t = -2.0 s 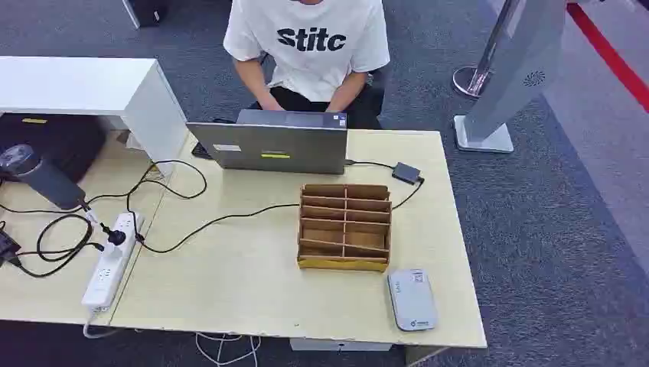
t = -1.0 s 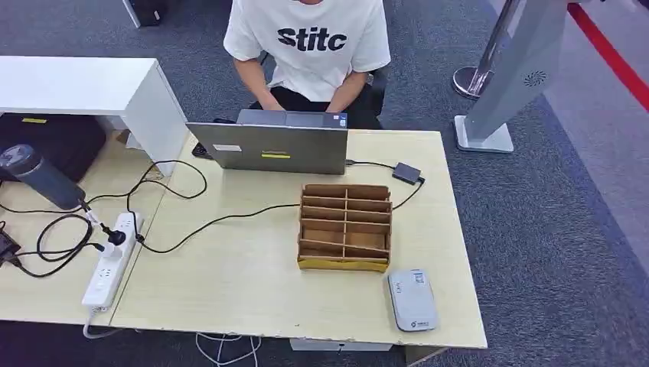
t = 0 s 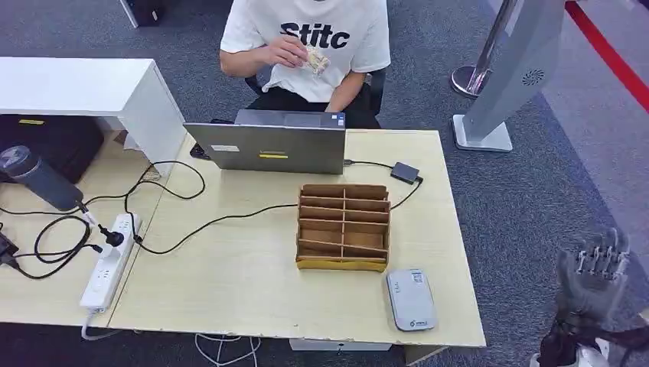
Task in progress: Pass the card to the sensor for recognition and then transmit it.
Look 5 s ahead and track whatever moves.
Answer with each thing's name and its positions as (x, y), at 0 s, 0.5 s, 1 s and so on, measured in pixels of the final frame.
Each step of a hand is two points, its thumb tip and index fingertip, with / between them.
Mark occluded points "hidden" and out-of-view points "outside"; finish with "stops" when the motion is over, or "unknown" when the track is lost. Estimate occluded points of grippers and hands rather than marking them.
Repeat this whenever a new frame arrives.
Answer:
pale printed ID card: (313, 60) (343, 94) (363, 131) (358, 137) (364, 142) (398, 174) (432, 206) (431, 245) (422, 269) (412, 277) (408, 246)
robot hand: (564, 256)/(582, 241) (456, 208)/(478, 160) (363, 158)/(373, 86) (357, 150)/(358, 97) (363, 146)/(363, 131) (394, 177)/(396, 163) (425, 208)/(429, 195) (426, 248)/(426, 234) (420, 274)/(418, 260) (411, 282)/(408, 269) (405, 249)/(402, 237)
human hand on the left: (302, 59)/(308, 53) (328, 83)/(335, 83) (342, 114)/(349, 119) (337, 122)/(347, 128) (333, 124)/(342, 131) (312, 116)/(312, 122) (292, 107)/(282, 114) stops
human hand on the right: (324, 114)/(327, 120) outside outside outside outside outside (307, 112)/(307, 118) stops

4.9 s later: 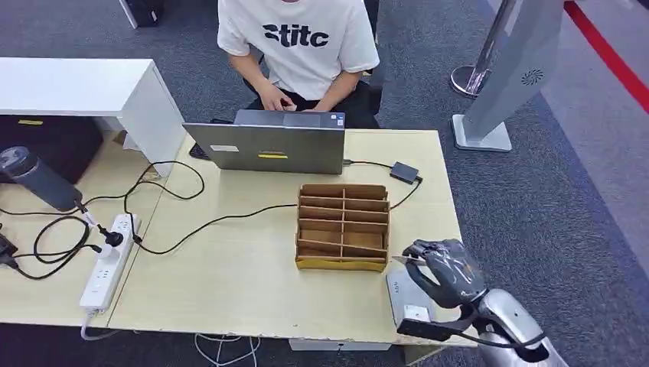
pale printed ID card: (413, 261) (387, 186) (344, 122) (325, 96) (304, 98) (274, 65) hidden hidden (316, 102) hidden hidden
robot hand: (410, 264)/(407, 252) (387, 190)/(384, 176) (348, 129)/(343, 110) (330, 104)/(323, 83) (311, 108)/(294, 81) (302, 109)/(280, 54) (350, 113)/(373, 45) (407, 161)/(429, 107) (440, 201)/(473, 154) (437, 228)/(500, 180) (434, 255)/(527, 206)
human hand on the left: (294, 105)/(283, 113) (294, 106)/(282, 113) (245, 101)/(226, 125) (274, 94)/(266, 114) (288, 88)/(289, 102) (267, 61)/(275, 71) (289, 107)/(283, 115) (313, 80)/(310, 87) (324, 65)/(323, 72) (316, 66)/(316, 77) (307, 68)/(308, 82)
human hand on the right: (302, 111)/(305, 117) (302, 112)/(305, 118) outside outside outside outside (318, 113)/(319, 119) (317, 104)/(309, 110) (321, 102)/(310, 108) (332, 111)/(327, 119) (343, 120)/(344, 129)

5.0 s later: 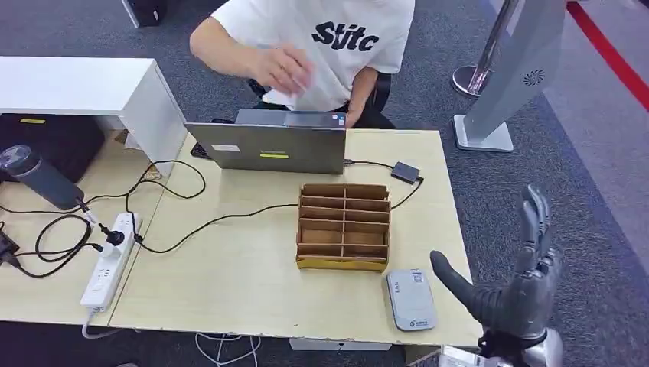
robot hand: (434, 255)/(527, 206) (393, 265)/(428, 212) (378, 282)/(380, 224) (375, 292)/(363, 233) (377, 290)/(365, 232) (366, 286)/(353, 229) (365, 287)/(351, 231) (368, 285)/(354, 230) (371, 278)/(361, 231) (374, 266)/(369, 244) (376, 261)/(371, 248)
human hand on the left: (307, 68)/(308, 82) (300, 100)/(290, 107) (296, 104)/(284, 111) (295, 97)/(285, 109) stops
human hand on the right: (343, 120)/(344, 129) (315, 113)/(316, 119) (300, 109)/(303, 116) (301, 106)/(298, 114) stops

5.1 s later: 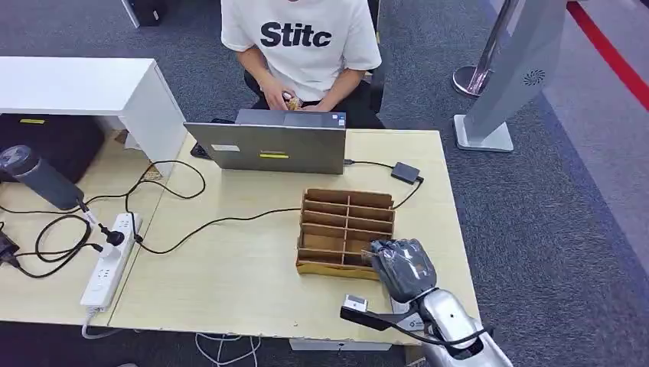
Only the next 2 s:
tan key card: (377, 255) (376, 211) (345, 120) (314, 88) (284, 72)
robot hand: (376, 261)/(371, 247) (380, 217)/(373, 202) (349, 124)/(341, 99) (334, 107)/(321, 70) (323, 108)/(304, 61)
human hand on the left: (294, 94)/(286, 109) (294, 95)/(286, 109) (276, 54)/(273, 64) (274, 52)/(274, 60) (275, 59)/(278, 66)

